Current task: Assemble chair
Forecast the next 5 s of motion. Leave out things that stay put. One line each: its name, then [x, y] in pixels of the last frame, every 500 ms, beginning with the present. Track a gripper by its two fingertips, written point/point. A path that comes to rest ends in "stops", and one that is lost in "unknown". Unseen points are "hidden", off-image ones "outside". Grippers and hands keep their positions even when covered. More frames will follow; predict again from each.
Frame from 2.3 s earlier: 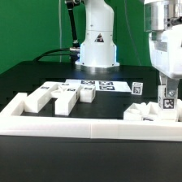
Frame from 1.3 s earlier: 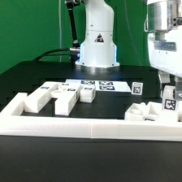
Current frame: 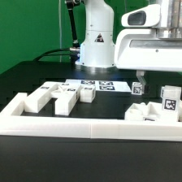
white chair leg: [171, 100] [169, 99] [170, 99] [173, 99] [176, 100] [179, 101] [180, 101] [180, 101] [180, 101] [177, 100] [170, 99]
white chair seat: [154, 113] [153, 113] [154, 113] [156, 114] [158, 114] [160, 114] [161, 114] [161, 114] [161, 114] [158, 114] [153, 112]
gripper: [150, 93]/outside [160, 94]/[175, 95] [161, 93]/[175, 96] [165, 93]/[173, 96] [175, 93]/[177, 97] [176, 93]/[176, 97] [173, 91]/outside [167, 92]/outside [163, 92]/outside [170, 94]/outside [165, 93]/[180, 95]

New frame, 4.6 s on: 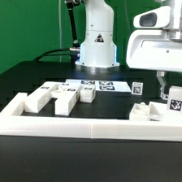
white chair leg: [177, 100] [168, 98] stops
white chair seat: [158, 114] [152, 112] [153, 113] stops
gripper: [170, 94]/outside [164, 93]/[179, 96] [157, 86]/[180, 89] [138, 72]/[171, 74] [136, 72]/[169, 74] [96, 70]/[126, 71] [91, 71]/[121, 73] [73, 76]/[100, 77] [75, 75]/[102, 76] [74, 78]/[101, 79] [76, 83]/[102, 84]

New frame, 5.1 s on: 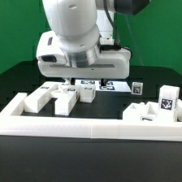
white chair leg: [88, 93] [88, 93] [88, 93] [88, 93] [88, 93] [88, 93] [88, 93] [88, 93] [94, 93] [97, 93] [98, 93]
gripper: [75, 84]/[101, 85] [76, 87]/[102, 87] [81, 89]/[106, 90] [81, 89]/[106, 90] [78, 89]/[103, 90] [79, 86]/[104, 88] [83, 86]/[108, 87] [83, 88]/[108, 90] [88, 89]/[113, 92] [93, 90]/[118, 92] [92, 94]/[116, 91]

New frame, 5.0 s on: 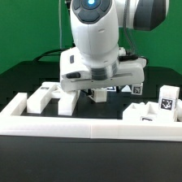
white chair leg: [98, 93] [98, 93] [98, 93] [100, 93] [101, 90] [106, 80] [110, 71] [114, 68] [118, 67] [114, 70] [129, 71]
gripper: [92, 94]/[116, 91] [89, 95]/[113, 92] [88, 96]/[112, 93] [95, 95]/[105, 94] [97, 92]/[108, 91] [103, 72]/[115, 72] [102, 76]/[115, 76] [107, 67]/[120, 68] [112, 63]/[126, 64] [107, 63]/[121, 64] [124, 64]/[139, 65]

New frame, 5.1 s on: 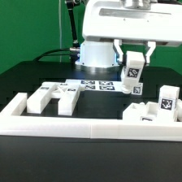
white chair leg: [133, 72] [135, 73] [132, 75] [131, 78] [137, 83] [138, 85] [139, 88] [139, 92] [137, 96] stops
gripper: [129, 64]/[143, 65] [128, 65]/[143, 66] [129, 65]/[144, 67] [124, 72]/[139, 73] [129, 75]/[144, 75] [133, 77]/[148, 77] [132, 79]/[146, 79] [132, 84]/[146, 84] [131, 88]/[145, 88] [131, 88]/[145, 89] [129, 90]/[148, 90]

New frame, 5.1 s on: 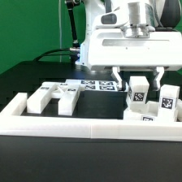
white chair leg: [169, 98] [169, 98] [169, 98] [169, 98] [169, 98] [169, 98] [169, 98] [169, 98] [169, 98] [171, 98] [173, 97]
gripper: [126, 90]/[151, 90] [121, 90]/[152, 90] [118, 79]/[151, 80] [121, 76]/[152, 75] [124, 79]/[156, 75] [121, 88]/[152, 83] [120, 89]/[152, 84] [124, 86]/[156, 81] [128, 90]/[147, 86] [130, 89]/[144, 87] [132, 88]/[147, 88]

